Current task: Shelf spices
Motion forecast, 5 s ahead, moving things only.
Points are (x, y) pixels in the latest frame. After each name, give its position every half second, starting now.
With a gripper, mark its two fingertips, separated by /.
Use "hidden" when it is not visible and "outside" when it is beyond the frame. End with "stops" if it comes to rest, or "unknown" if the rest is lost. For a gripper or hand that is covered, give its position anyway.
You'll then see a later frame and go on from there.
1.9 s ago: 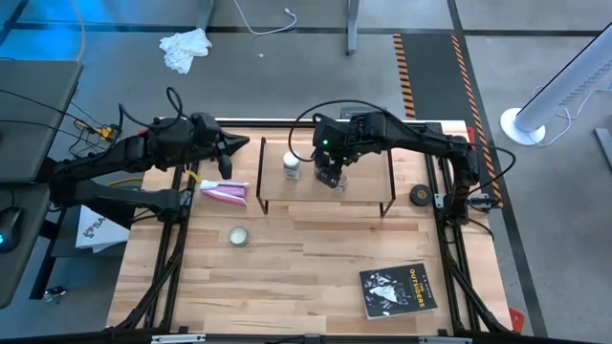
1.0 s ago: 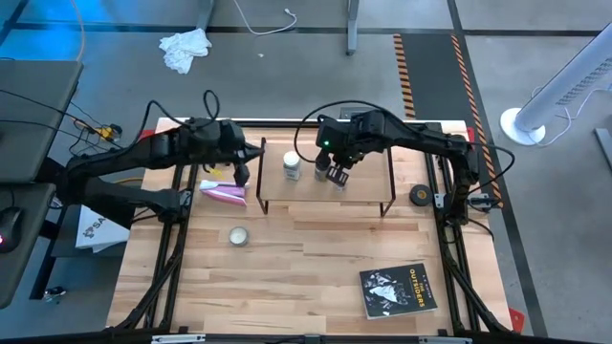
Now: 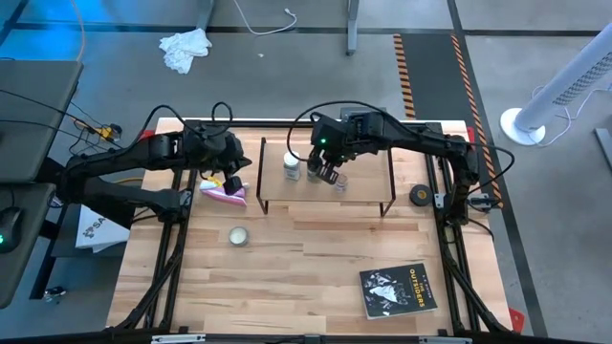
robot's left gripper: (251, 161)/(251, 161) (247, 184)/(247, 184) (250, 186)/(250, 186) (248, 182)/(248, 182) (250, 174)/(250, 174) (253, 171)/(253, 171) (248, 177)/(248, 177) (244, 197)/(244, 197) (239, 177)/(239, 177) stops
robot's right gripper: (325, 156)/(325, 155) (342, 175)/(342, 175) (339, 192)/(339, 192) (342, 196)/(342, 196) (342, 182)/(342, 182) (346, 183)/(346, 183) (373, 157)/(373, 157) (394, 152)/(394, 152) (357, 195)/(357, 195) (359, 191)/(359, 191) (375, 195)/(375, 195)

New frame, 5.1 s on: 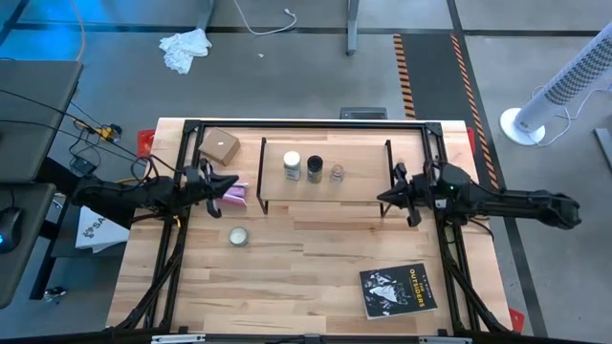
white-lidded spice jar: (292, 165) (278, 163) stops
black-lidded spice jar: (315, 169) (301, 167) stops
small clear jar: (337, 174) (324, 172) stops

